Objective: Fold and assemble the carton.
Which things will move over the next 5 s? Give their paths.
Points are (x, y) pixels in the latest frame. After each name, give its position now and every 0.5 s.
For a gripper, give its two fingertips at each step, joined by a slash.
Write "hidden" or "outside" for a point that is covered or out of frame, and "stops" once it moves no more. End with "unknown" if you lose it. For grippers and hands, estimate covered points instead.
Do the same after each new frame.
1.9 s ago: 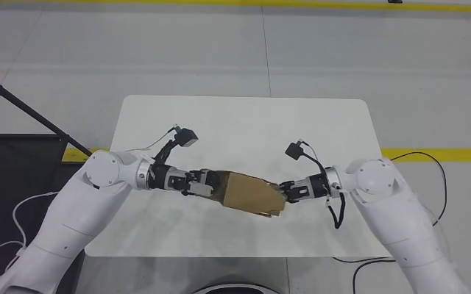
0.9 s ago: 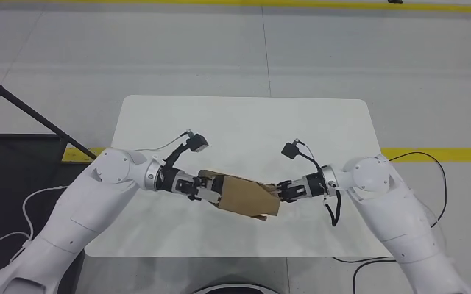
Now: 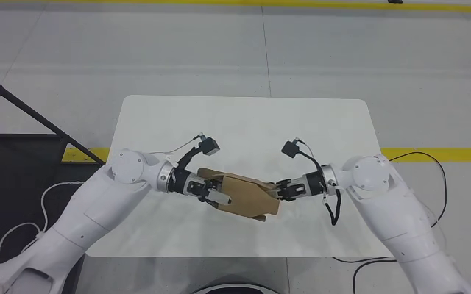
brown cardboard carton: (239, 194) (241, 192) (240, 191) (237, 186) (234, 181) (231, 180) (229, 180) (228, 181) (228, 183) stops
robot's left gripper: (234, 192)/(227, 200) (239, 191)/(232, 199) (243, 194)/(241, 197) (244, 194)/(244, 194) (241, 184)/(241, 184) (234, 178)/(234, 178) stops
robot's right gripper: (261, 196)/(261, 196) (262, 194)/(262, 194) (262, 193)/(262, 193) (262, 193)/(262, 193) (269, 189)/(269, 184) (295, 186)/(281, 180) (293, 193)/(281, 174) (295, 199)/(287, 173) (291, 209)/(294, 162) (267, 203)/(298, 157) (261, 210)/(288, 160)

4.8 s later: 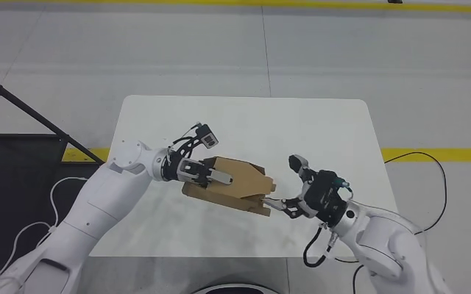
robot's right gripper: (260, 203)/(292, 156) (258, 218)/(281, 164) (250, 221)/(273, 166) (246, 222)/(268, 167) (244, 212)/(259, 175) (244, 210)/(256, 181) (247, 203)/(258, 177) (248, 199)/(258, 177) (244, 199)/(254, 178) (241, 198)/(251, 177) (239, 197)/(249, 175)

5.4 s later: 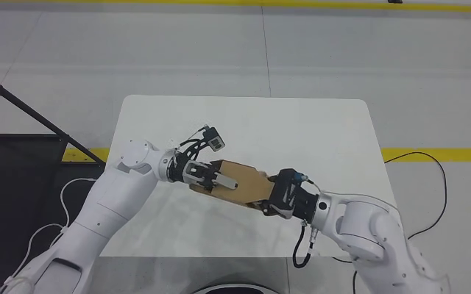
robot's right gripper: (239, 197)/(249, 173) (249, 197)/(262, 171) (267, 204)/(284, 171) (292, 212)/(297, 171) (290, 212)/(295, 173) (280, 207)/(280, 178) (275, 205)/(271, 179) (273, 211)/(266, 181) (271, 211)/(266, 181) (264, 206)/(261, 185) (262, 202)/(259, 186)

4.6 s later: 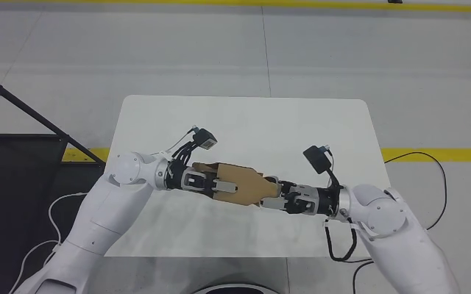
brown cardboard carton: (235, 184) (235, 184) (234, 185) (232, 186) (230, 187) stops
robot's right gripper: (263, 205)/(260, 185) (262, 201)/(259, 186) (266, 196)/(263, 182) (265, 195)/(262, 184) (261, 195)/(258, 185) (258, 194)/(257, 184) (254, 196)/(254, 186) (249, 195)/(249, 185) (246, 195)/(247, 184) (247, 195)/(247, 184) (262, 196)/(260, 184)

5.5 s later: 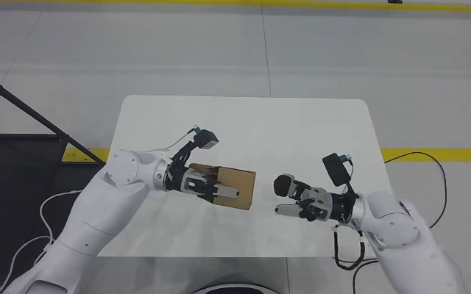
brown cardboard carton: (224, 187) (224, 188) (224, 188) (224, 187) (223, 189) (220, 190) (216, 192) (207, 190) (202, 187) (200, 188) (198, 189)
robot's left gripper: (240, 192)/(240, 192) (240, 194)/(240, 194) (240, 194)/(240, 194) (242, 194)/(241, 194) (241, 195)/(241, 195) (240, 202)/(240, 202) (235, 205)/(235, 206) (224, 204)/(224, 205) (220, 198)/(220, 198) (221, 199)/(221, 199) (209, 202)/(209, 202)
robot's right gripper: (278, 213)/(276, 181) (284, 222)/(281, 180) stops

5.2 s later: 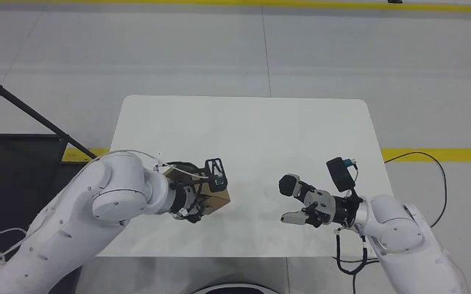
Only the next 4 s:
brown cardboard carton: (197, 189) (197, 189) (201, 180) (204, 174) (207, 172) (212, 172) (216, 173) stops
robot's left gripper: (212, 208)/(212, 208) (211, 208)/(211, 209) (210, 199)/(210, 199) (208, 193)/(208, 193) (207, 193)/(207, 194) (211, 188)/(211, 188) (214, 187)/(214, 188) (217, 186)/(216, 191) (221, 178)/(218, 198)

